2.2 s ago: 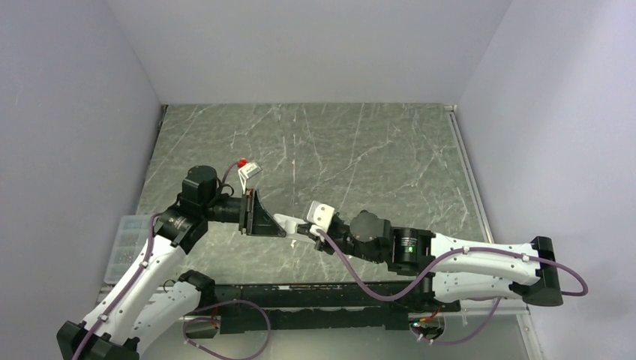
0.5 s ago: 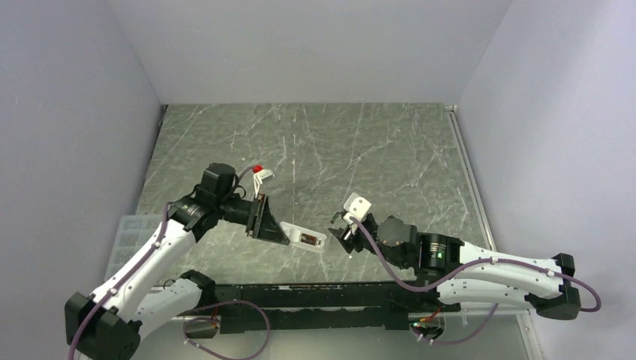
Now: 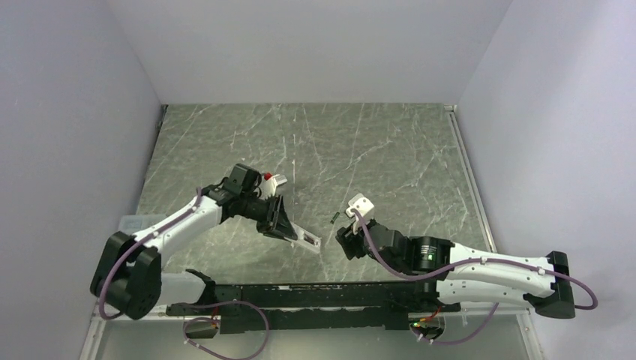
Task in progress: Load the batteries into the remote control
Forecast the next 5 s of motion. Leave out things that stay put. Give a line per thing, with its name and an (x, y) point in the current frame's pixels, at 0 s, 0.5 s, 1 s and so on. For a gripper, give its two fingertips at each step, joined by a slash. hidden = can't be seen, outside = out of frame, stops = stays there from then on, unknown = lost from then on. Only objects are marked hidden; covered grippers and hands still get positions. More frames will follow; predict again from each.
white remote control: (302, 237) (300, 215) (304, 226) (300, 235) (303, 252) (305, 259) stops
robot's left gripper: (294, 239)/(297, 237) (300, 222)/(306, 224) (300, 227)/(305, 231) (299, 236)/(305, 239) (301, 262)/(305, 264) (301, 260)/(306, 262) (286, 249)/(301, 255) (280, 238)/(296, 243) (265, 242)/(281, 242) stops
robot's right gripper: (337, 236)/(350, 225) (341, 239)/(355, 229) (347, 241)/(362, 233) (349, 242)/(364, 234) (343, 249)/(358, 239) (341, 251)/(356, 240) (340, 251)/(356, 240) (333, 253)/(350, 241) (319, 241)/(330, 232) (312, 240)/(320, 232) (316, 242)/(323, 235)

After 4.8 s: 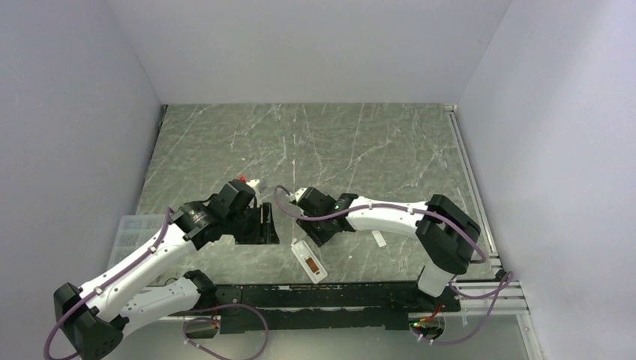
small dark battery: hidden (314, 236) (314, 236) (314, 234) (310, 232) (307, 229) stops
robot's right gripper: (316, 242)/(323, 234) (318, 241)/(319, 241) (313, 241)/(313, 240) (320, 236)/(320, 236) (314, 229)/(314, 229) (313, 222)/(315, 221) (304, 215)/(312, 214) (299, 215)/(308, 214) (304, 219)/(312, 219) (304, 221)/(310, 221) (305, 220)/(306, 220)

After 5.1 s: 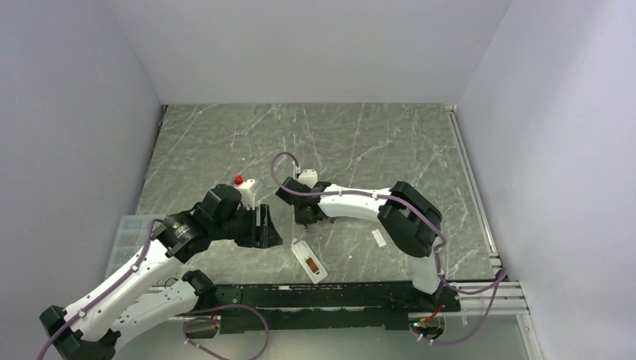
small dark battery: (306, 225) hidden (318, 248) (316, 251) (314, 256) (313, 260) stops
robot's left gripper: (266, 239)/(282, 240) (270, 247)/(285, 246) (281, 258)/(295, 253) (288, 257)/(300, 251) (289, 257)/(299, 252) (292, 256)/(301, 252) (292, 256)/(301, 252) (292, 256)/(301, 252) (292, 256)/(301, 252) (294, 255)/(301, 252) (298, 254)/(303, 251)
robot's right gripper: (305, 220)/(306, 220) (308, 214)/(308, 214) (315, 234)/(315, 234) (307, 243)/(307, 243) (308, 245)/(308, 245) (308, 250)/(308, 249) (304, 253)/(304, 253) (306, 252)/(306, 252) (308, 254)/(308, 254) stops

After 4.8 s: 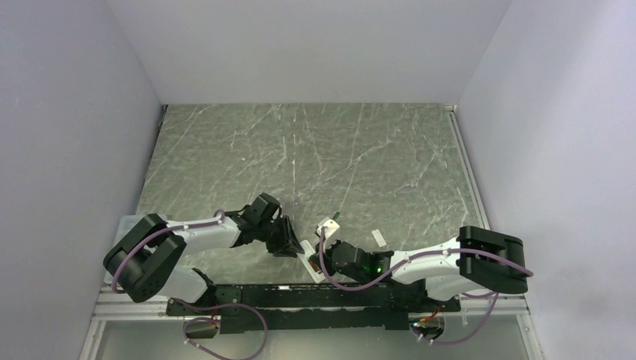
white remote control: (311, 261) (312, 261) (313, 261) (314, 261) (314, 261) (315, 261) (315, 261) (327, 260) stops
small dark battery: (315, 265) (315, 265) hidden hidden hidden hidden hidden hidden hidden hidden (317, 238)
robot's left gripper: (297, 254)/(302, 252) (298, 254)/(303, 251) (299, 254)/(303, 252) (299, 254)/(302, 252) (300, 253)/(302, 252) (300, 253)/(302, 252) (299, 254)/(301, 253) (297, 253)/(299, 253) (294, 252)/(300, 250) (307, 247)/(316, 242) (311, 236)/(315, 235)
robot's right gripper: (311, 257)/(311, 256) (312, 258)/(313, 258) (312, 258)/(312, 258) (312, 258)/(313, 258) (313, 258)/(313, 258) (314, 258)/(314, 258) (315, 259)/(316, 259) (329, 256)/(330, 256) (333, 244)/(334, 244) (324, 232)/(325, 232) (315, 228)/(316, 228)

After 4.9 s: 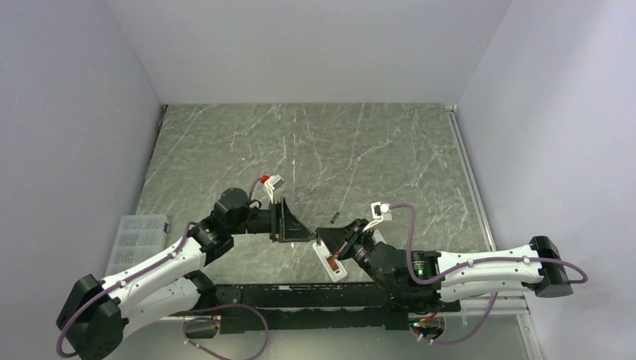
small dark battery: (318, 239) (315, 236) (311, 233) (309, 233) (307, 243) (301, 257) (295, 267) (291, 271) (288, 274) stops
robot's left gripper: (310, 237)/(315, 235) (312, 236)/(313, 235) (312, 236)/(312, 236) (311, 240)/(311, 240) (307, 254)/(307, 254) (299, 268)/(299, 268) (292, 277)/(292, 277) (289, 279)/(289, 279) (285, 283)/(285, 283) stops
robot's right gripper: (318, 228)/(319, 228) (310, 223)/(310, 223) (310, 220)/(310, 220) (314, 220)/(319, 221) (331, 228)/(341, 214) (315, 258)/(314, 238) (311, 267)/(304, 253) (297, 274)/(292, 268) (293, 274)/(288, 268) stops

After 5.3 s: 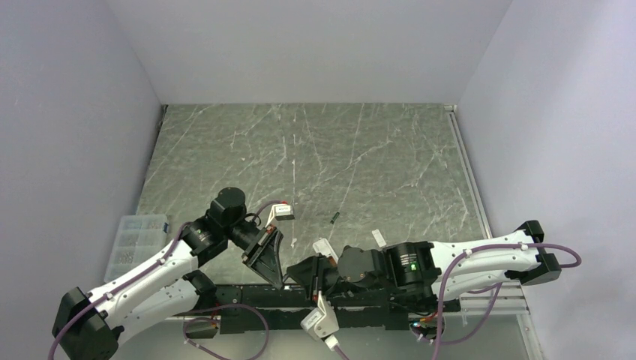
small dark battery: (284, 277) (284, 277) (294, 273) (305, 271) hidden (333, 262) stops
robot's left gripper: (282, 286)/(282, 286) (282, 287)/(282, 287) (290, 275)/(290, 275) (287, 248)/(297, 250) (294, 232)/(304, 232) (301, 242)/(311, 240) (306, 248)/(317, 246) (310, 247)/(318, 246) (317, 247)/(322, 245) (307, 252)/(314, 250) (303, 257)/(311, 256)
robot's right gripper: (290, 276)/(287, 273) (289, 275)/(288, 274) (300, 271)/(299, 269) (324, 267)/(324, 265) (338, 262)/(339, 260) (342, 274)/(343, 273) (336, 272)/(338, 271) stops

